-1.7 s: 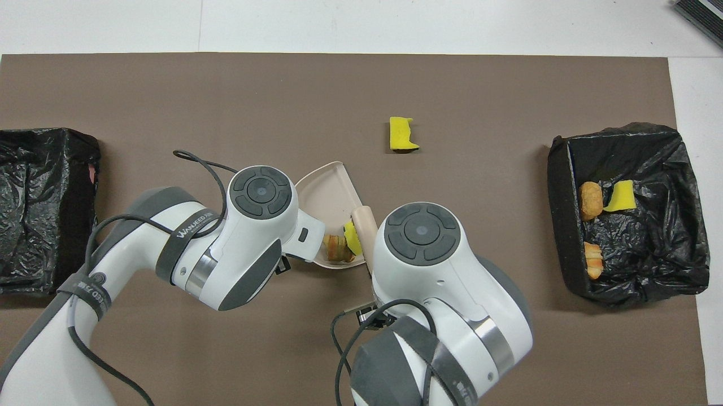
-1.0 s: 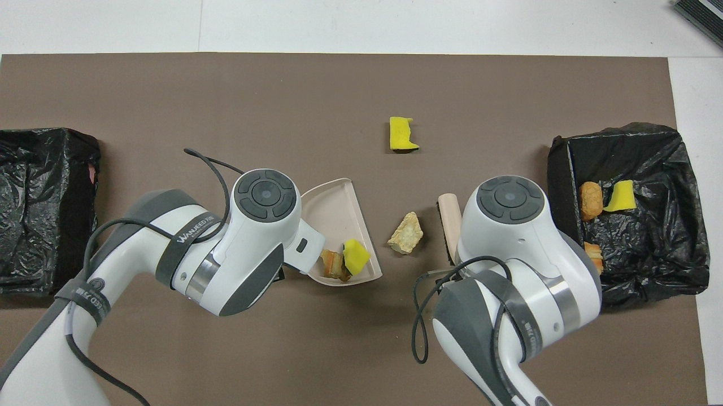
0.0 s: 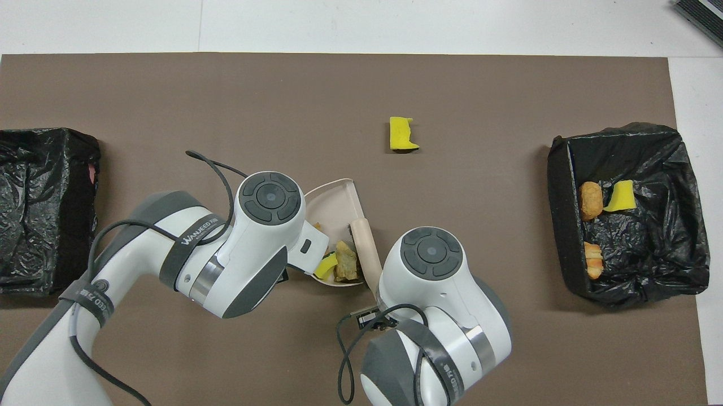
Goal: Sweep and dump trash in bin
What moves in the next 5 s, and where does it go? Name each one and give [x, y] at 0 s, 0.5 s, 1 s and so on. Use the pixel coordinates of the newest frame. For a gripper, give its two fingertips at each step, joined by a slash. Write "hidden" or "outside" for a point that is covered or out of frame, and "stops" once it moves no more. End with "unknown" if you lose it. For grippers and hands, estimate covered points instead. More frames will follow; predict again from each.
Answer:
beige dustpan: [327, 237] [319, 224] [316, 215] [317, 213] [317, 211] [317, 211] [312, 209] [297, 197] [288, 191] [288, 197] [287, 200]
beige hand brush: [377, 283] [398, 243] [414, 203] [423, 160] [419, 150] [369, 200] [362, 209] [369, 216] [391, 202] [392, 189] [356, 219]
L-shaped yellow sponge piece: [402, 133] [402, 133] [402, 133] [401, 133] [393, 144] [349, 187] [337, 198] [346, 176] [353, 164] [351, 173] [329, 195]
small yellow sponge chunk: [327, 266] [326, 249] [327, 237] [332, 233] [335, 230] [329, 231] [324, 227] [311, 216] [303, 212] [302, 218] [300, 222]
pale bread chunk: [346, 261] [346, 239] [349, 223] [354, 215] [358, 211] [348, 211] [334, 212] [327, 201] [324, 196] [323, 203] [317, 209]
striped croissant piece: [315, 239] [312, 226] [312, 218] [317, 217] [320, 217] [320, 217] [312, 210] [297, 201] [287, 197] [287, 202] [286, 205]
robot's left gripper: [272, 261]/[267, 247] [272, 259]/[266, 247] [268, 239]/[259, 229] [276, 239]/[265, 230] [285, 250]/[276, 240] [285, 249]/[275, 240] [281, 247]/[272, 238] [263, 233]/[252, 224] [258, 233]/[248, 224] [257, 240]/[247, 231] [257, 242]/[247, 233]
robot's right gripper: [395, 321]/[384, 325] [399, 300]/[387, 303] [443, 227]/[432, 231] [451, 164]/[440, 168] [436, 174]/[426, 179] [389, 227]/[379, 233] [381, 241]/[370, 246] [401, 253]/[388, 259] [413, 235]/[401, 240] [426, 207]/[415, 211] [378, 249]/[367, 254]

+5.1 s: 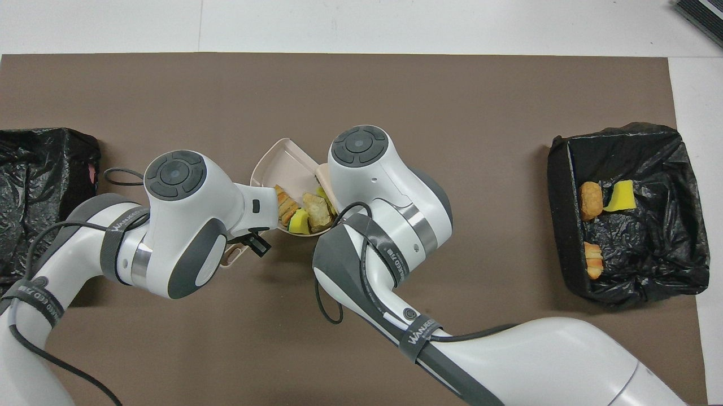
beige dustpan: [287, 200] [285, 193] [283, 187] [281, 187] [281, 187] [272, 175] [245, 172] [173, 161] [57, 158] [7, 160] [0, 192]
beige hand brush: [351, 224] [340, 230] [329, 238] [326, 236] [315, 223] [342, 249] [352, 287] [334, 324] [323, 335] stops
L-shaped yellow sponge piece: [324, 200] hidden hidden hidden [321, 183] [309, 172] [283, 166] [206, 148] [87, 139] hidden [1, 211]
small yellow sponge chunk: [299, 222] [298, 215] [294, 210] [292, 209] [289, 209] [282, 195] [256, 191] [185, 180] [67, 178] hidden hidden
pale bread chunk: [316, 210] [314, 204] [319, 188] [318, 187] [315, 186] [303, 179] [277, 175] [205, 161] [88, 157] hidden hidden
striped croissant piece: [286, 205] [284, 198] [280, 190] [278, 189] [278, 189] [267, 178] [239, 175] [164, 166] [42, 165] hidden hidden
robot's left gripper: [257, 242]/[247, 233] [256, 239]/[246, 230] [257, 231]/[246, 222] [256, 230]/[246, 222] [256, 230]/[245, 222] [244, 219]/[233, 211] [219, 221]/[207, 215] [167, 212]/[154, 207] [43, 218]/[27, 214] outside outside
robot's right gripper: [377, 250]/[366, 256] [367, 256]/[356, 262] [363, 278]/[351, 285] [361, 278]/[349, 285] [339, 260]/[326, 266] [373, 289]/[360, 294] [377, 328]/[363, 331] [336, 380]/[323, 381] [329, 382]/[317, 383] [332, 377]/[315, 378] [339, 344]/[303, 342]

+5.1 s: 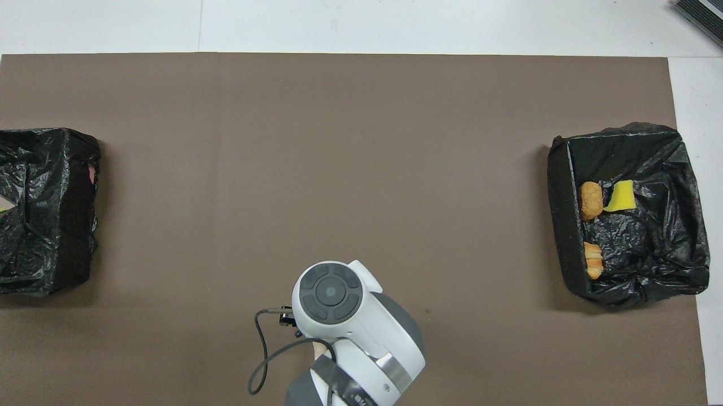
beige dustpan: [0, 204] hidden hidden hidden hidden hidden hidden hidden [32, 152] [152, 135] [289, 147]
L-shaped yellow sponge piece: [1, 211] [11, 208] [23, 200] [25, 198] [25, 197] [24, 198] [23, 198] [23, 198] [23, 198] hidden [23, 198]
robot's left gripper: outside outside outside outside outside outside outside outside outside [127, 194]/[108, 190] [301, 195]/[285, 195]
robot's right gripper: [343, 328]/[302, 325] [409, 236]/[364, 226] [512, 187]/[461, 174] [583, 195]/[522, 184] [597, 200]/[536, 186] [598, 199]/[537, 186] [616, 191]/[554, 179] [624, 193]/[560, 184] [631, 210]/[566, 202] [638, 210]/[573, 201] [638, 210]/[573, 201]

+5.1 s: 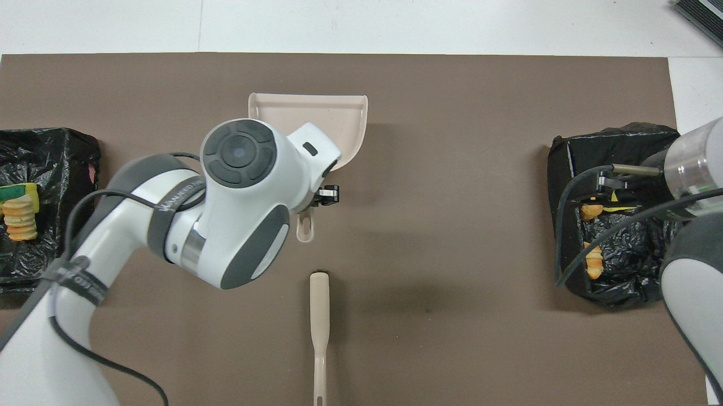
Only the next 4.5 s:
beige dustpan: [307, 149] [342, 178] [350, 187] [347, 179] [345, 172] stops
robot's left gripper: [313, 200]/[298, 200] [345, 223]/[330, 222] [353, 233]/[339, 232] [350, 222]/[336, 222] [350, 216]/[330, 215] [339, 199]/[298, 201] [262, 199]/[218, 205] [211, 212]/[165, 220] [132, 212]/[82, 222] [74, 189]/[18, 200]

